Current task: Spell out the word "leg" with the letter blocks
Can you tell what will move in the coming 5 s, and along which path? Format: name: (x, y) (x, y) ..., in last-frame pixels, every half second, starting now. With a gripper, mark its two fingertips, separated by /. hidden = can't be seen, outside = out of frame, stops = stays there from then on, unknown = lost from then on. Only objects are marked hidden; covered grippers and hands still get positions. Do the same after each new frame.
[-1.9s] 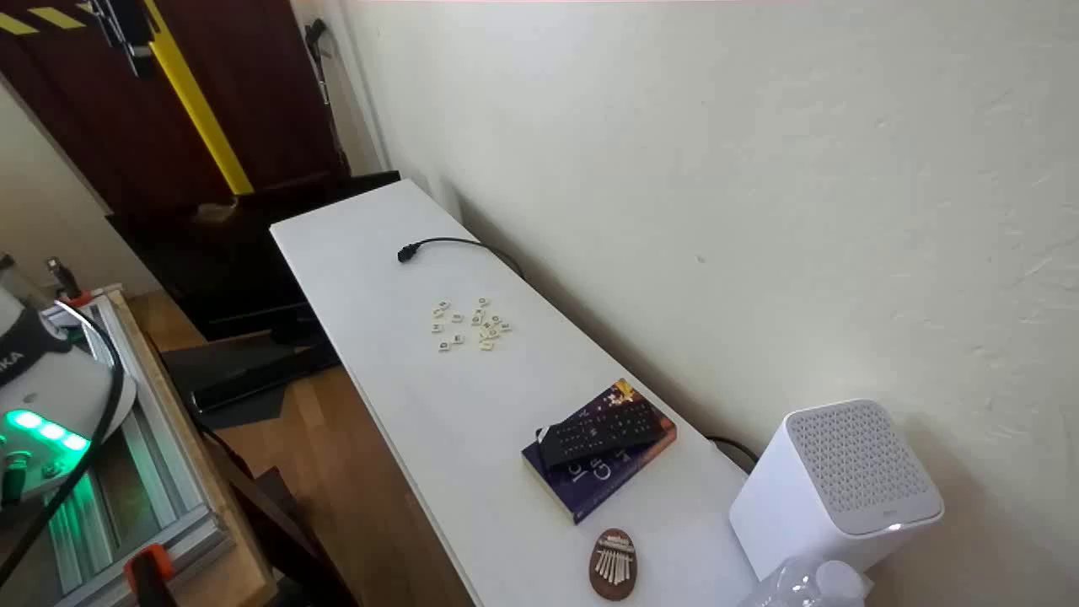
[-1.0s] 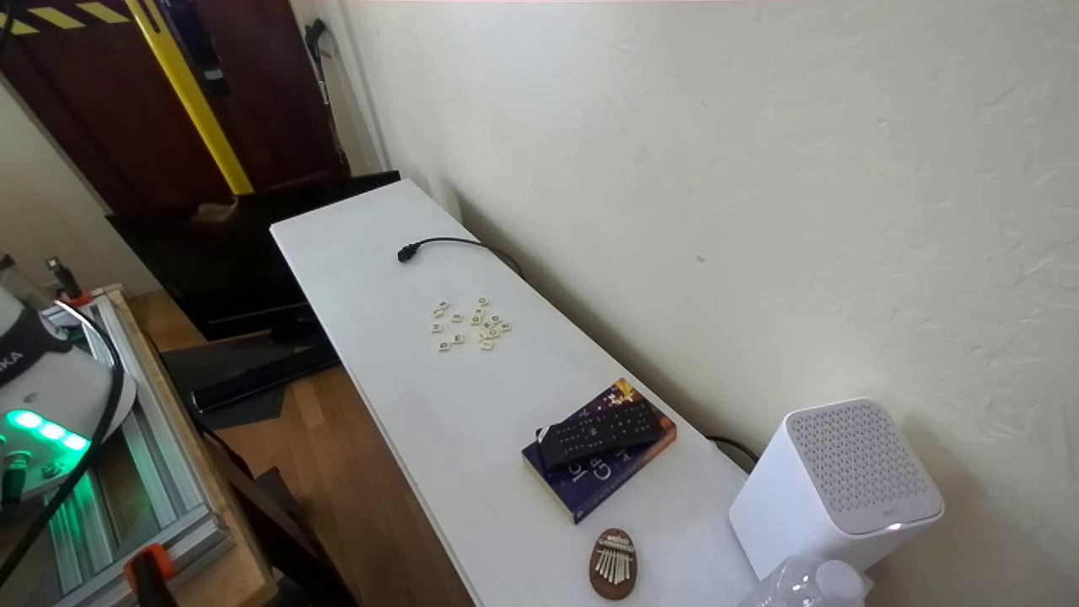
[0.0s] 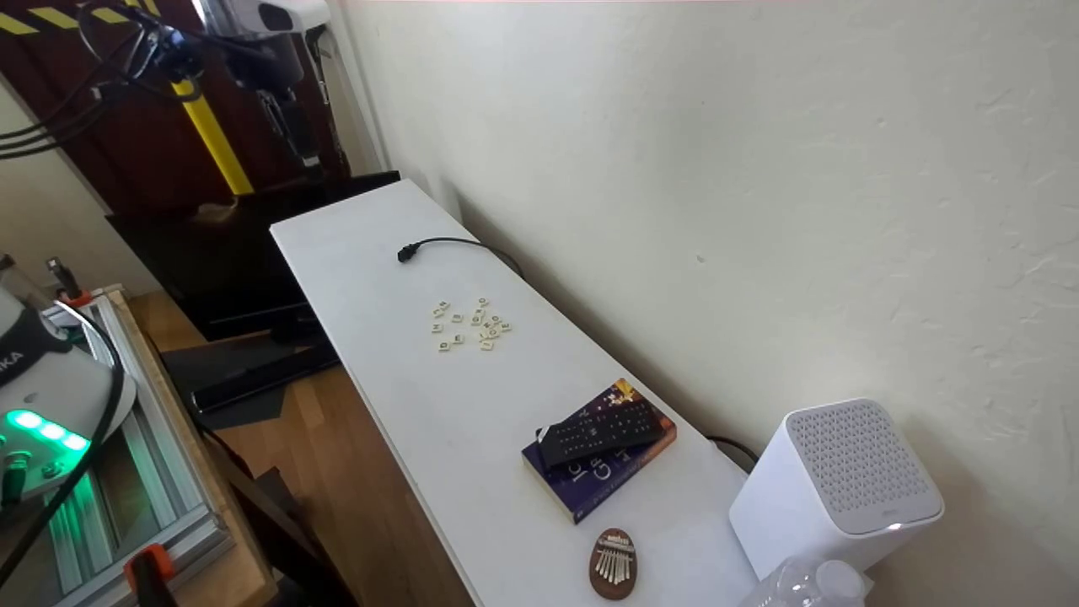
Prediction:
gripper: (319, 179)/(302, 159) (319, 182)/(304, 161) (335, 219)/(326, 194) (362, 267)/(354, 239) (398, 295)/(389, 270) (414, 305)/(409, 296) (427, 300)/(427, 300) (429, 300)/(429, 300) (432, 303)/(432, 302) (432, 309)/(432, 309) (435, 313)/(435, 313)

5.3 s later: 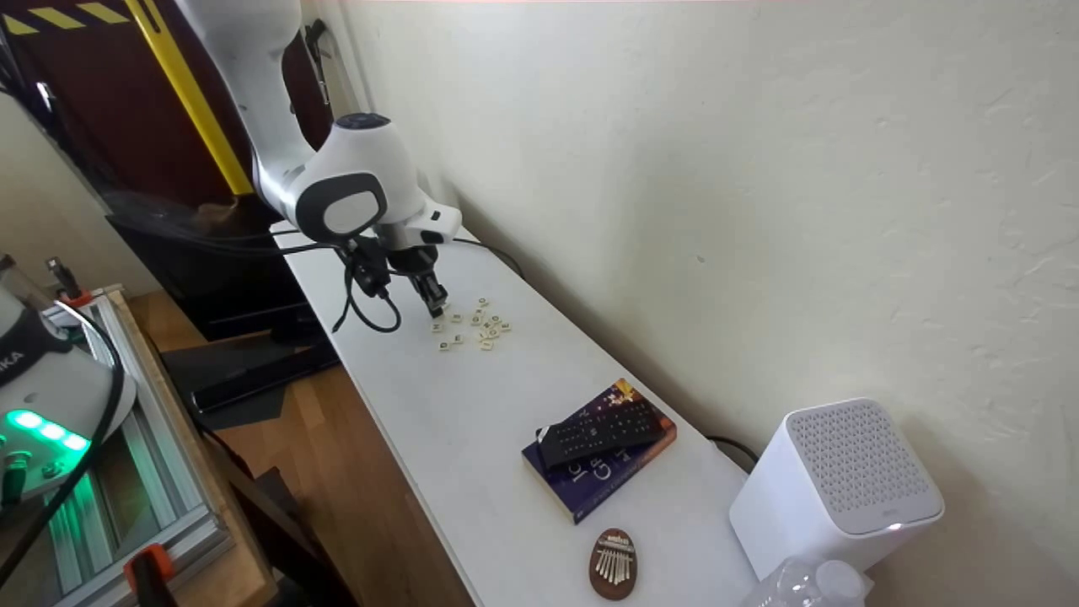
gripper: (437, 315)/(437, 315) (440, 321)/(440, 320) (438, 326)/(438, 326) (437, 339)/(437, 339) (435, 341)/(435, 341) (427, 329)/(427, 329) (423, 324)/(423, 324) (418, 325)/(418, 325) (430, 312)/(430, 312) (447, 303)/(447, 303) (452, 305)/(452, 305)

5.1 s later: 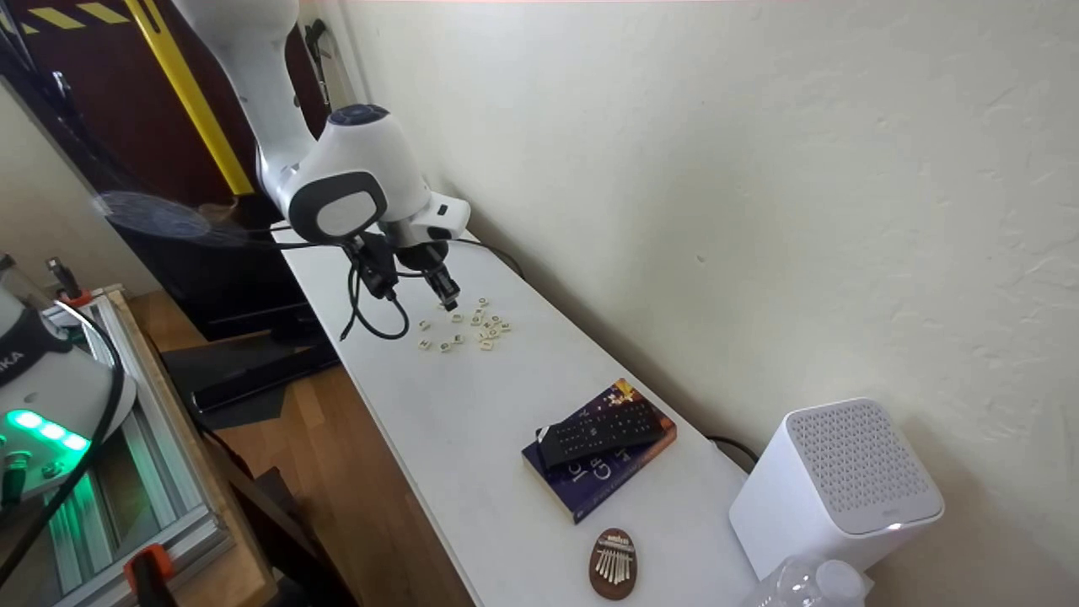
gripper: (452, 308)/(452, 308) (453, 316)/(453, 316) (456, 318)/(456, 317) (454, 318)/(454, 317) (441, 322)/(440, 322) (435, 332)/(434, 332) stops

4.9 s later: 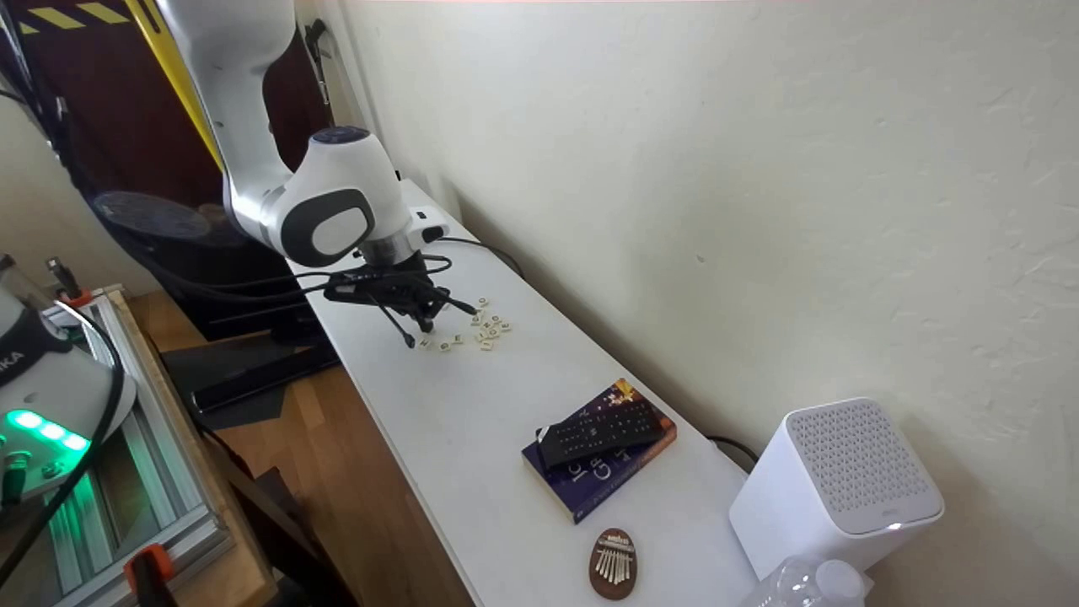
gripper: (428, 329)/(427, 329) (429, 329)/(429, 329) (434, 324)/(434, 324) (438, 329)/(438, 329) (442, 339)/(442, 339) (441, 345)/(440, 344) (441, 347)/(441, 347) (441, 342)/(441, 341) (439, 339)/(439, 339) stops

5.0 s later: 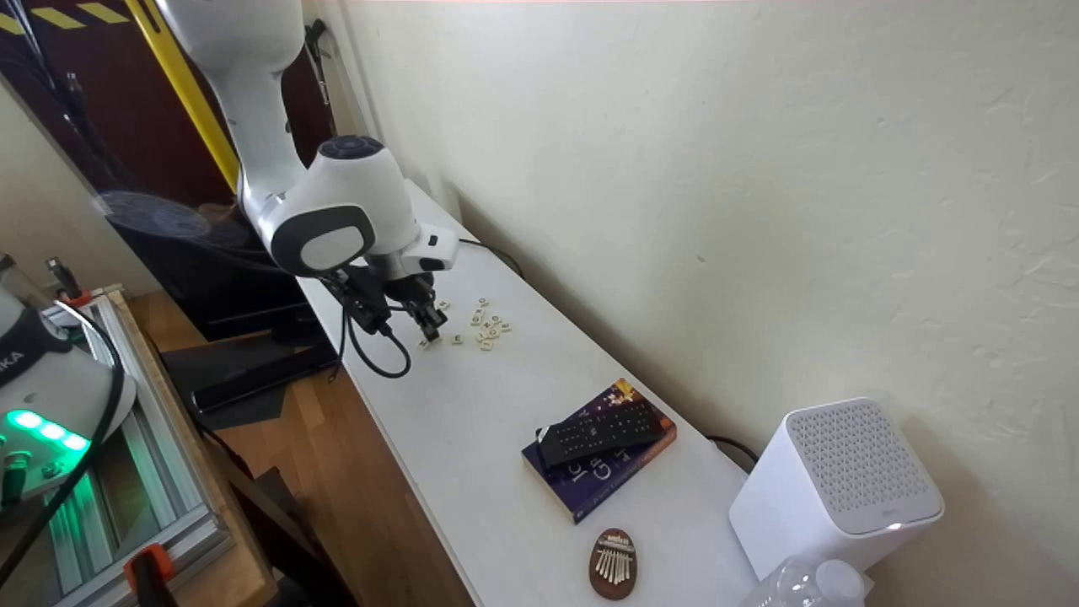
cream letter tile: (425, 344) (425, 344) (425, 344) (425, 344) (425, 344) (425, 344) hidden hidden hidden hidden (467, 347)
gripper: (432, 338)/(432, 338) (433, 339)/(433, 338) (436, 332)/(436, 332) (423, 338)/(422, 338) (420, 341)/(419, 340) (417, 342)/(417, 342) (421, 351)/(421, 351) (429, 354)/(429, 354) (445, 362)/(445, 361) (464, 356)/(463, 355) (471, 345)/(471, 345)

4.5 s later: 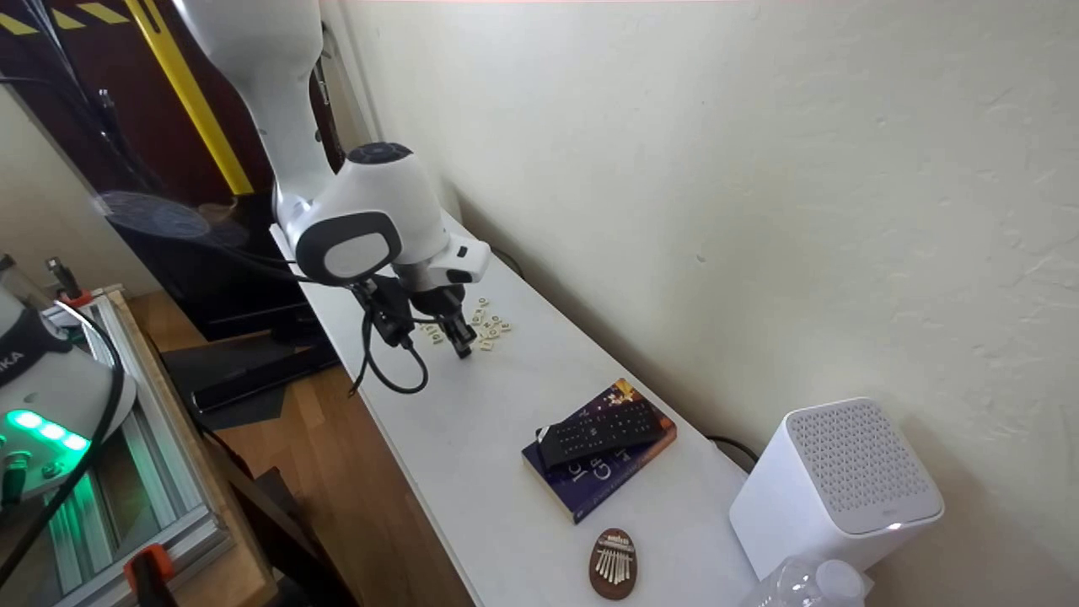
gripper: (464, 355)/(464, 355) (471, 344)/(471, 344) (455, 332)/(454, 332) (438, 334)/(438, 334) (434, 341)/(434, 341) (436, 341)/(436, 341) (436, 340)/(435, 340) (434, 339)/(434, 339) (434, 339)/(434, 339) (439, 330)/(439, 330) (434, 322)/(433, 322)

